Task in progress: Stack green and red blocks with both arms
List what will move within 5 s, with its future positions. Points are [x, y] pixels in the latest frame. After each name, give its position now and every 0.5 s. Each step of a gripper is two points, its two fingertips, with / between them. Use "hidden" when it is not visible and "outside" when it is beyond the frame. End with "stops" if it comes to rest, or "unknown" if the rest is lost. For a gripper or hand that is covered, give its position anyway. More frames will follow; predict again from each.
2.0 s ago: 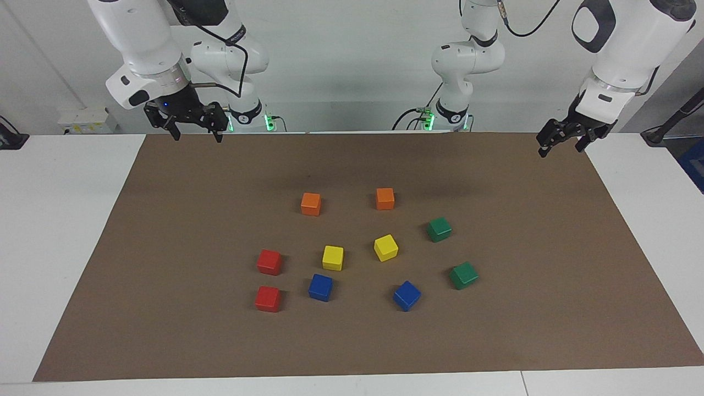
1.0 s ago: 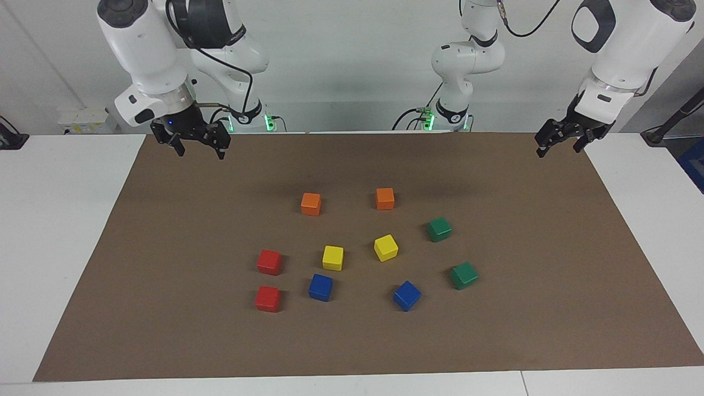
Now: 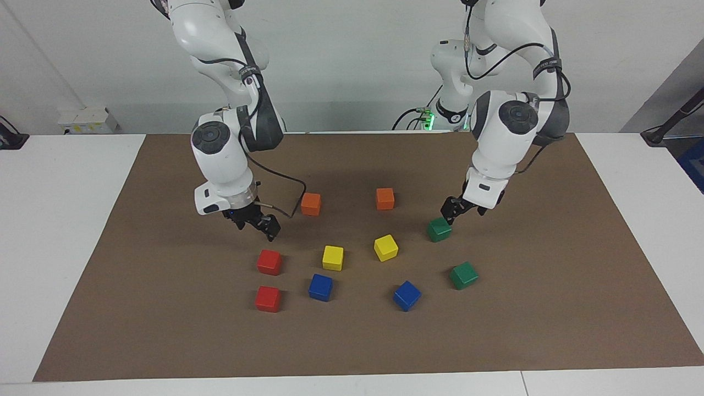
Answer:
red cube: [269, 262] [269, 262] [269, 262] [269, 262] [254, 261] [207, 252] [193, 251] stops
green cube: [439, 229] [439, 229] [442, 228] [459, 227] [532, 227] [539, 241] [536, 245] stops
green cube: [463, 275] [463, 275] [463, 275] [463, 275] [463, 275] [463, 275] [463, 275] [463, 275] [463, 275] [464, 276] [475, 267]
robot's left gripper: [451, 223]/[480, 214] [436, 232]/[461, 221] [429, 238]/[452, 227] [447, 236]/[461, 229] [534, 230]/[551, 227] [530, 246]/[546, 243] [525, 249]/[551, 245] [507, 263]/[533, 251] [470, 288]/[491, 270] [454, 290]/[476, 273] [468, 277]/[482, 268]
robot's right gripper: [243, 228]/[271, 239] [251, 248]/[279, 258] [251, 256]/[280, 265] [254, 260]/[281, 268] [258, 263]/[274, 267] [188, 251]/[208, 251] [178, 252]/[197, 252] [179, 254]/[202, 254] [202, 240]/[237, 242] [239, 268]/[272, 274] [248, 295]/[282, 300]

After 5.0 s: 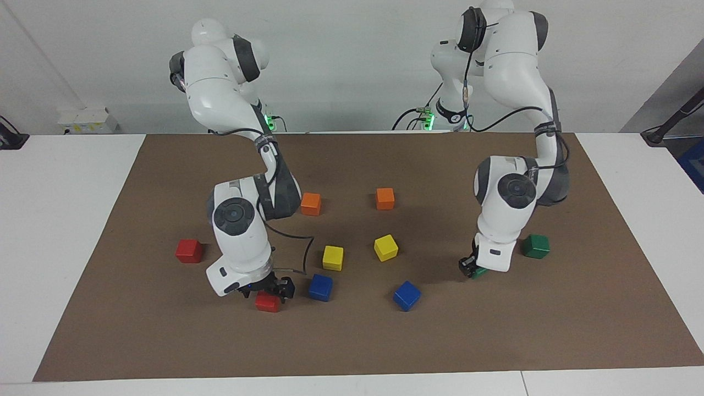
red cube: [267, 298] [267, 299] [267, 299] [230, 279] [182, 243] stops
green cube: [475, 266] [565, 234] [554, 240] [549, 241] stops
robot's left gripper: [471, 275]/[486, 266] [555, 237]/[575, 236] [540, 247]/[558, 247] [537, 247]/[555, 248] [536, 246]/[554, 247] [531, 244]/[559, 246] [533, 241]/[565, 243] [547, 210]/[582, 212] [556, 181]/[591, 181] [557, 162]/[593, 161] [557, 152]/[593, 151]
robot's right gripper: [249, 295]/[282, 300] [250, 301]/[283, 306] [258, 305]/[276, 308] [225, 289]/[245, 290] [173, 251]/[194, 251] [173, 249]/[192, 248] [173, 248]/[192, 248] [165, 246]/[198, 246] [165, 226]/[201, 225] [160, 160]/[198, 159] [161, 144]/[200, 142]

